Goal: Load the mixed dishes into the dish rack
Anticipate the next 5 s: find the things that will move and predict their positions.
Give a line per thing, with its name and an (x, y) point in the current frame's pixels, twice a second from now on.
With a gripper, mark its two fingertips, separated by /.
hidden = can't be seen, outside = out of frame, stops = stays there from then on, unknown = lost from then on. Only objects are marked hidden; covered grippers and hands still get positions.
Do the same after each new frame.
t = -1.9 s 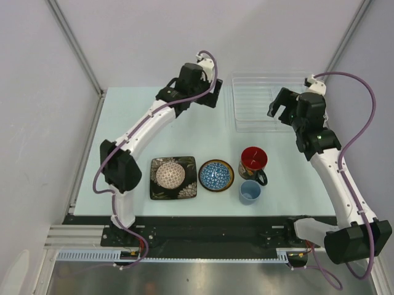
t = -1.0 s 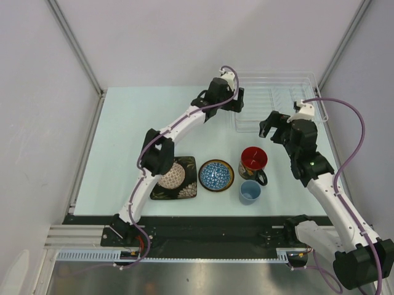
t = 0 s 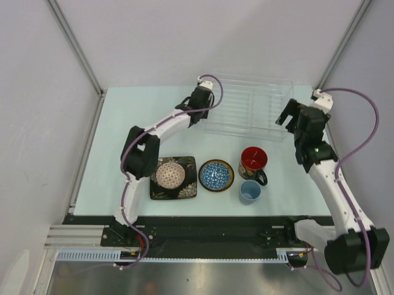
clear wire dish rack: (249, 108) (224, 111) (216, 113) (212, 115) (207, 117) (205, 121) stops
robot's left gripper: (196, 109)/(203, 111) (165, 118)/(171, 119) (160, 124)/(166, 125) (156, 127)/(161, 127) (153, 131)/(158, 132) (153, 136)/(158, 137) (153, 107)/(159, 107) (131, 111)/(152, 117) (128, 142)/(150, 148) (127, 146)/(149, 153) (126, 145)/(148, 151)
robot's right gripper: (283, 113)/(305, 122) (275, 111)/(292, 122) (258, 114)/(275, 121) (248, 102)/(265, 108) (236, 99)/(251, 105) (229, 89)/(242, 96) (243, 88)/(258, 95) (205, 124)/(226, 120) (190, 176)/(202, 171) (181, 177)/(194, 173) (178, 173)/(185, 171)

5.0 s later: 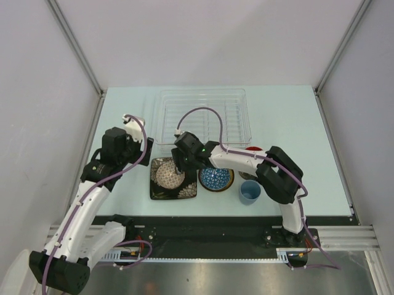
brown patterned bowl: (170, 175) (171, 175) (211, 139) (246, 109) (238, 104) (235, 106) (235, 110) (234, 114) (231, 117) (243, 112) (241, 113)
robot's right gripper: (176, 172)/(186, 170) (183, 170)/(183, 170) (227, 100)/(227, 100) (254, 112)/(255, 112) (243, 96)/(243, 95) (241, 101)/(241, 101) (237, 104)/(239, 102) (236, 107)/(243, 99) (231, 103)/(242, 95) (248, 102)/(256, 94) (240, 109)/(246, 100)

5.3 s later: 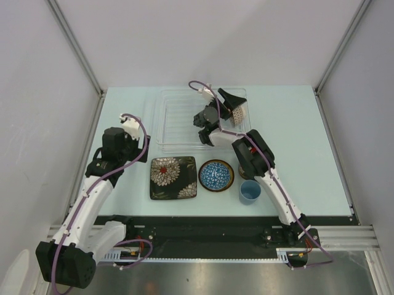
brown patterned bowl: (238, 115) (234, 117) stops
robot's left gripper: (123, 144)/(145, 149) (123, 144)/(145, 149) (123, 144)/(145, 149) (124, 146)/(146, 151) (128, 139)/(149, 143) (129, 134)/(149, 137) (128, 135)/(148, 138) (128, 137)/(149, 141) (128, 140)/(149, 144) stops
robot's right gripper: (239, 108)/(245, 99) (236, 109)/(243, 100) (227, 110)/(234, 101) (226, 111)/(232, 102) (225, 112)/(230, 101) (176, 110)/(195, 103) outside (220, 176)/(238, 171) (218, 175)/(230, 173) (219, 176)/(232, 175) (226, 181)/(228, 181)

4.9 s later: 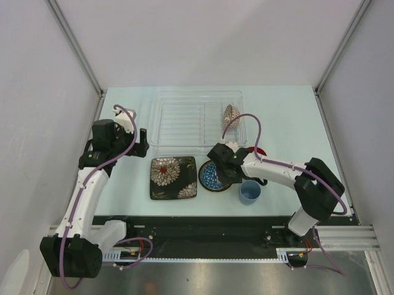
blue patterned bowl: (215, 176) (211, 176) (213, 132) (227, 130) (232, 136) (233, 136) hidden (233, 135) stops
robot's left gripper: (127, 141)/(148, 145) (126, 141)/(147, 145) (126, 141)/(147, 145) (127, 142)/(147, 146) (127, 142)/(148, 146) (127, 141)/(147, 146) (126, 142)/(147, 146) (123, 162)/(142, 172) (126, 172)/(141, 186) (128, 170)/(143, 184) (130, 171)/(144, 184)
robot's right gripper: (222, 182)/(232, 181) (224, 177)/(224, 177) (230, 131)/(230, 131) (247, 129)/(247, 129) (245, 131)/(245, 131) (239, 134)/(241, 133) (222, 130)/(230, 128) (205, 171)/(214, 168) (189, 183)/(196, 180) (192, 176)/(199, 174) (190, 176)/(197, 174)

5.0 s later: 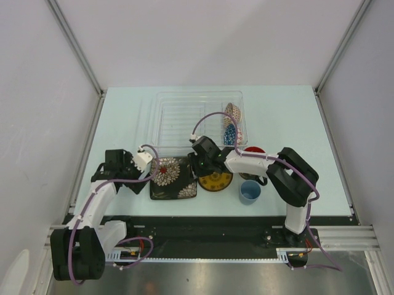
black floral square plate: (174, 178) (173, 178) (170, 179) (163, 180) (150, 186) (148, 186) (148, 186) (148, 186) (151, 185) (158, 182) (160, 181)
robot's left gripper: (129, 171)/(144, 185) (132, 170)/(146, 183) (130, 169)/(145, 182) (128, 168)/(143, 181) (132, 168)/(146, 182) (131, 165)/(146, 178) (103, 157)/(118, 173) (108, 178)/(117, 197) (116, 171)/(122, 191) (129, 163)/(135, 182) (132, 164)/(139, 183)
robot's right gripper: (191, 177)/(197, 175) (190, 177)/(196, 175) (186, 179)/(193, 177) (181, 177)/(188, 174) (161, 181)/(167, 179) (165, 184)/(172, 182) (173, 190)/(180, 187) (170, 189)/(177, 188) (165, 187)/(172, 187) (164, 184)/(171, 185) (167, 183)/(169, 184)

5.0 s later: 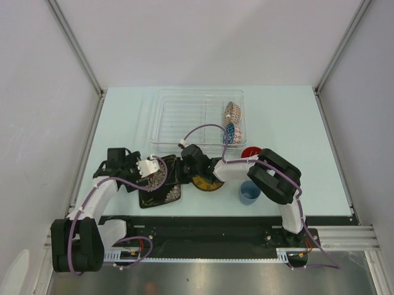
black floral square plate: (159, 181) (180, 176) (194, 114) (206, 95) (206, 99) (207, 101) (205, 101) (204, 99) (215, 97) (216, 99) (214, 101)
robot's left gripper: (132, 164)/(139, 183) (107, 129)/(123, 141) (124, 147)/(134, 153) (125, 147)/(134, 151) (126, 146)/(135, 150) (127, 146)/(135, 150) (128, 148)/(136, 153) (129, 150)/(137, 154) stops
robot's right gripper: (167, 183)/(169, 184) (188, 173)/(190, 172) (204, 101)/(205, 99) (213, 93)/(214, 91) (211, 96)/(211, 94) (213, 98)/(213, 96) (210, 98)/(210, 96) (210, 95)/(211, 93) (221, 93)/(222, 91) (221, 97)/(222, 96) (217, 101)/(219, 92)

